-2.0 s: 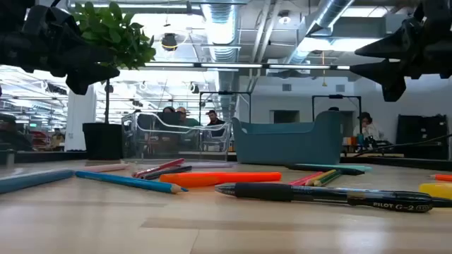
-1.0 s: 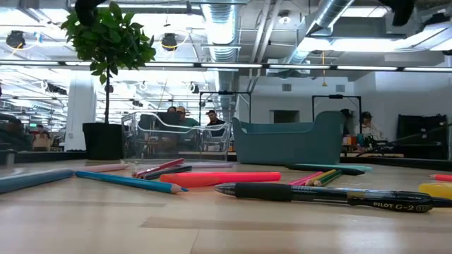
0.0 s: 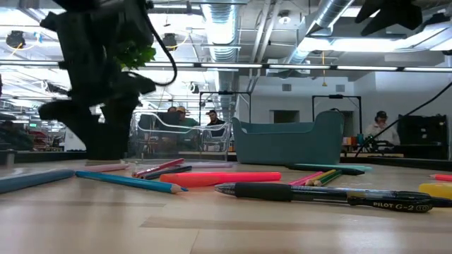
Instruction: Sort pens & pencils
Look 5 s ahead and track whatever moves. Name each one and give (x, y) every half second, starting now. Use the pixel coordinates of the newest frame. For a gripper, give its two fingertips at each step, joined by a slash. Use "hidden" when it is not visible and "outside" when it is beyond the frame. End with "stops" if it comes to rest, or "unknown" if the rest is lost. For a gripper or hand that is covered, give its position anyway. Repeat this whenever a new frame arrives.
pale pink highlighter: (67, 171) (68, 170) (87, 140) (153, 35) (167, 42) (174, 92) (172, 144) (174, 159) stops
robot's left gripper: (100, 159)/(123, 155) (93, 171)/(100, 172) (108, 165)/(109, 165) outside outside (184, 102)/(185, 102) (179, 145)/(180, 146) (182, 140)/(189, 140) (193, 49)/(201, 45) outside outside

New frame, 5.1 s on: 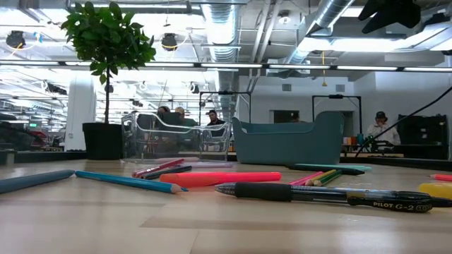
robot's right gripper: (360, 20)/(363, 33) (361, 19)/(364, 33) (361, 19)/(364, 33) (361, 19)/(364, 33) outside/(333, 6) outside outside outside outside outside outside

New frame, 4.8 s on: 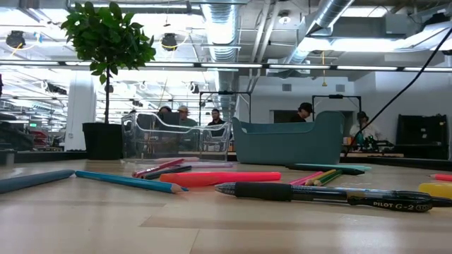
blue colored pencil: (129, 181) (129, 181) (129, 181) (129, 181) (129, 181) (129, 181) (130, 181) (135, 180) (137, 157) hidden hidden
gray-blue highlighter: (28, 181) (28, 181) (28, 181) (28, 181) (28, 181) (28, 181) (28, 181) (28, 181) (12, 185) (8, 186) (8, 186)
neon orange-pink highlighter: (220, 179) (220, 179) (220, 179) (220, 179) (220, 179) (220, 179) (220, 179) (220, 179) (255, 173) (264, 171) (264, 171)
robot's left gripper: outside outside outside outside (203, 3)/(203, 3) (130, 62)/(127, 46) (124, 158)/(91, 156) (116, 187)/(96, 190) (119, 176)/(118, 176) outside outside
robot's right gripper: outside (284, 65)/(285, 66) (290, 136)/(290, 135) (292, 150)/(294, 149) (288, 114)/(293, 113) (303, 47)/(310, 52) (311, 40)/(317, 46) (310, 40)/(317, 46) (310, 40)/(316, 46) outside/(311, 12) outside

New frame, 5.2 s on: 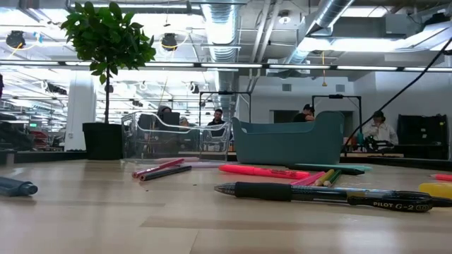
blue colored pencil: hidden hidden hidden hidden (287, 66) (286, 127) hidden hidden hidden hidden hidden
robot's left gripper: outside outside outside outside outside outside outside outside (133, 29)/(133, 27) (53, 107)/(10, 90) (45, 146)/outside
robot's right gripper: outside outside outside outside (281, 87)/(282, 87) (286, 142)/(287, 142) (286, 148)/(288, 148) (285, 148)/(290, 148) (279, 62)/(286, 67) (292, 32)/(297, 40) (292, 32)/(298, 40)

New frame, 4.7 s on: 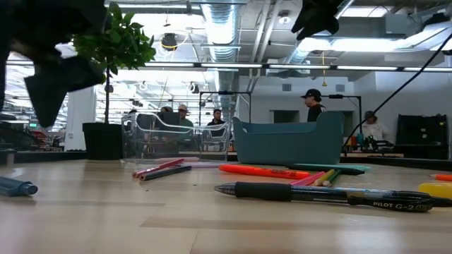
gray-blue highlighter: (8, 186) (8, 186) (8, 186) (8, 186) (33, 163) (95, 104) (157, 44) (182, 2) stops
robot's left gripper: (44, 129)/outside (41, 152)/outside (46, 150)/outside (36, 166)/outside (7, 196)/outside (15, 180)/(13, 180) (164, 44)/(164, 44) outside stops
robot's right gripper: (292, 32)/(297, 40) (293, 33)/(298, 41) (293, 33)/(298, 41) (294, 34)/(299, 41) (295, 34)/(300, 42) (295, 35)/(300, 42) (292, 24)/(295, 33) (280, 72)/(286, 76) (296, 103)/(302, 104) (282, 58)/(287, 66) (294, 31)/(299, 39)

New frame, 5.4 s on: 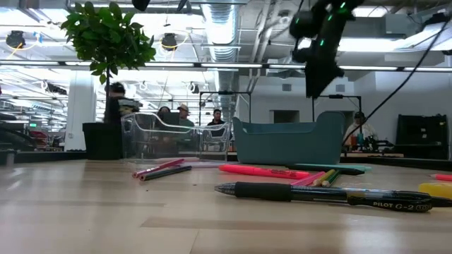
gray-blue highlighter: (184, 1) (184, 30) (185, 59) (186, 87) (179, 133) (177, 153) (177, 157) stops
robot's left gripper: outside outside (203, 8)/(203, 7) (185, 91)/(186, 91) (172, 139)/(174, 140) (175, 129)/(184, 128) (174, 94)/(185, 90) (155, 153)/(171, 156) (161, 155)/(177, 157) (158, 168)/(174, 171) (167, 171)/(168, 171)
robot's right gripper: (307, 100)/(313, 102) (286, 38)/(290, 47) outside/(294, 4) outside/(296, 8) outside/(297, 9) outside/(298, 8) outside/(302, 12) outside/(302, 12) outside/(303, 10) stops

